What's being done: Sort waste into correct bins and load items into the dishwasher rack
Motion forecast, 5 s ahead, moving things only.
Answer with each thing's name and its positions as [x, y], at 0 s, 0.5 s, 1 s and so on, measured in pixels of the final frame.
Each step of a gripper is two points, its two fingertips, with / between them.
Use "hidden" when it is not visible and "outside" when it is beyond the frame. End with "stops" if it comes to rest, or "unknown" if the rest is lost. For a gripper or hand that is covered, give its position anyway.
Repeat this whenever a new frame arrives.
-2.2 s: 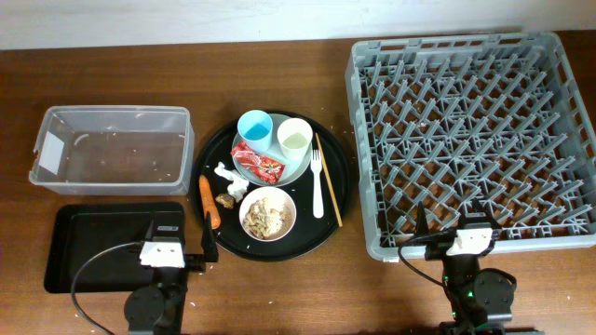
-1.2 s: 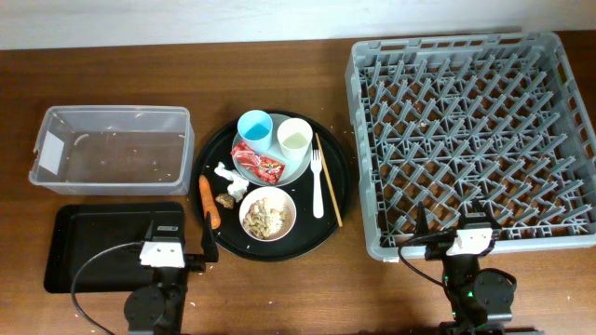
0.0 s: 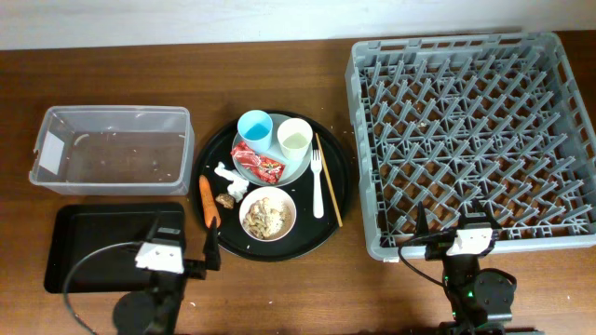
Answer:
crumpled white tissue: [232, 181] [232, 181] [232, 181] [232, 181] [233, 183] [236, 187] [181, 165] [112, 168] hidden [100, 173] [100, 173]
red wrapper: [257, 163] [257, 163] [257, 163] [258, 163] [262, 165] [271, 171] [253, 164] [253, 164] [253, 164] [255, 164] [263, 166]
robot's left gripper: [163, 210]/[214, 217] [151, 173]/[208, 183] [200, 160]/[214, 159] [215, 172]/[235, 171] [230, 183]/[247, 183] [237, 188]/[237, 188] [180, 151]/[180, 151] [106, 154]/[122, 146] [161, 133]/[194, 123] [240, 163]/[258, 156] [244, 171]/[261, 164]

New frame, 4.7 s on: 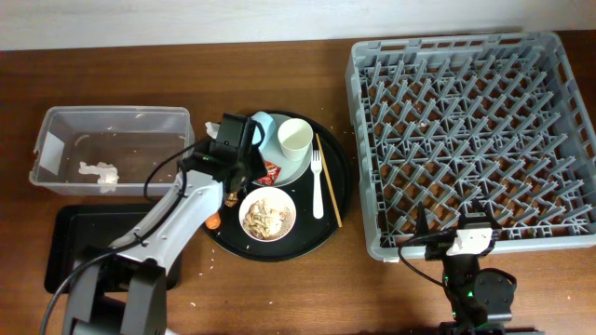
red wrapper: [256, 165] [267, 166] [272, 167] [272, 167] [272, 167] [274, 168] [267, 164] hidden [155, 163] stops
robot's left gripper: [240, 168]/[258, 161] [247, 171]/[262, 165] [252, 158]/[263, 153] [256, 173]/[280, 164] [258, 161]/[269, 158] [251, 172]/[280, 161] [259, 171]/[259, 171] [168, 135]/[168, 135] [126, 156]/[153, 129] [244, 200]/[272, 199] [289, 210]/[306, 212]

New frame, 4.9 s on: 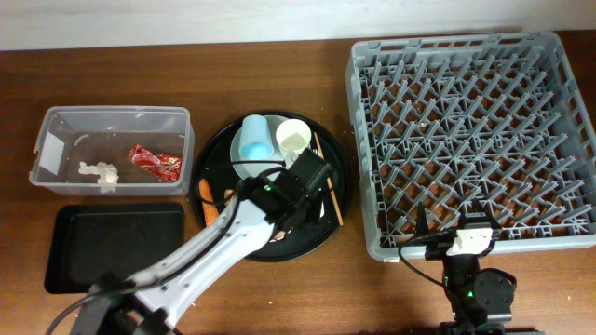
pale pink bowl: [267, 214] [267, 214] [267, 214] [267, 209] [198, 203] [97, 218] [112, 220] [93, 233] [96, 223] [101, 215] [132, 205]
rice and food scraps: [266, 218] hidden hidden hidden [178, 208] [88, 229] [104, 248] [98, 262] [103, 260] stops
robot's left gripper: [293, 205]/[310, 208] [290, 210]/[306, 212] [292, 219]/[300, 220] [296, 216]/[296, 216] [238, 196]/[238, 196] [119, 191]/[119, 191] [117, 207]/[117, 207] [94, 220]/[94, 220] [98, 213]/[98, 213] [99, 212]/[99, 212] [110, 200]/[110, 200]

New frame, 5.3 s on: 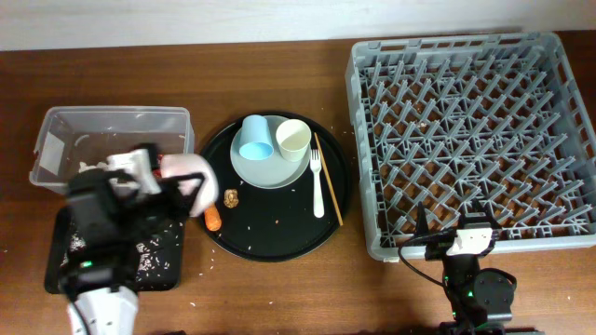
pale pink bowl: [189, 183] [268, 202] [287, 208] stops
robot's left gripper: [200, 176]/[200, 176] [294, 214]/[301, 216] [215, 187]/[263, 187] [218, 191]/[239, 189] [219, 193]/[240, 190] [221, 198]/[242, 195] [225, 199]/[241, 196] [162, 213]/[176, 206] [122, 249]/[152, 224] [199, 210]/[215, 205] [205, 213]/[220, 209]

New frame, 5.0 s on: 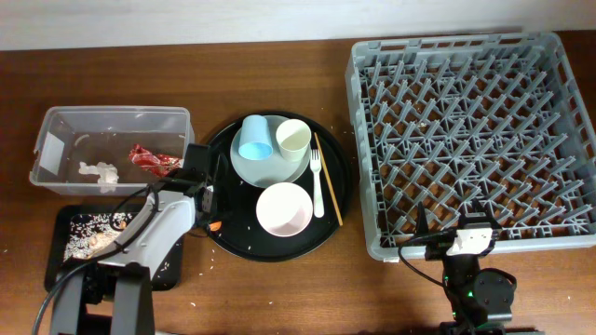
carrot: [210, 203] [201, 206] [163, 219] [126, 244] [136, 239] [136, 239] hidden hidden [136, 239] stops
blue cup: [256, 138] [256, 138] [256, 138] [256, 138] [256, 138] [256, 138] [257, 138] [264, 138] [271, 140] [272, 153] [246, 179]
white cup: [293, 140] [293, 140] [293, 140] [293, 140] [293, 140] [293, 140] [294, 140] [296, 141] [299, 153] [300, 171] [295, 170]
grey plate: [270, 152] [270, 152] [270, 152] [270, 152] [270, 152] [270, 152] [270, 152] [270, 152] [275, 152] [282, 154] [282, 154]
robot's left gripper: [205, 214]/[221, 209] [215, 212]/[226, 209] [157, 216]/[169, 209] [124, 258]/[135, 237] [178, 158]/[203, 155] [246, 133]/[260, 162] [250, 127]/[260, 145] [245, 130]/[249, 137] [261, 126]/[271, 143] [267, 139]/[267, 139] [254, 150]/[254, 150]

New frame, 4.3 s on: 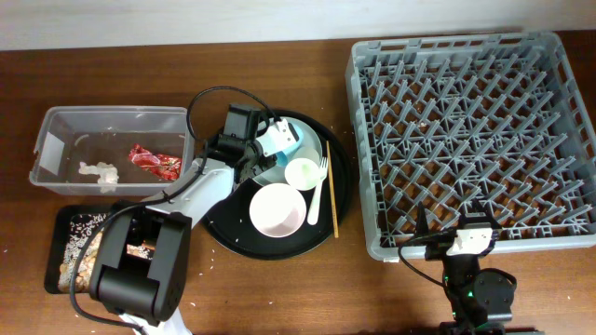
blue cup: [282, 142] [256, 169] [230, 195] [217, 206] [220, 202] [222, 199] [224, 199] [226, 192] [228, 175] [229, 158] [266, 167]
white cup: [303, 171] [297, 170] [291, 169] stops
robot's left gripper: [265, 141]/[267, 144] [259, 157]/[259, 157] [235, 181]/[235, 181] [205, 211]/[205, 211] [199, 198]/[218, 199] [203, 189]/[219, 190] [210, 199]/[217, 199] [214, 199]/[214, 199] [227, 148]/[227, 148] [228, 143]/[228, 143] [251, 154]/[251, 154]
robot's right gripper: [422, 203]/[472, 200] [422, 203]/[472, 200] [422, 203]/[472, 200] [422, 203]/[472, 200] [422, 203]/[472, 200] [422, 203]/[472, 200] [422, 203]/[472, 200] [422, 203]/[472, 200] [422, 203]/[472, 200] [381, 252]/[402, 214] [343, 179]/[338, 176]

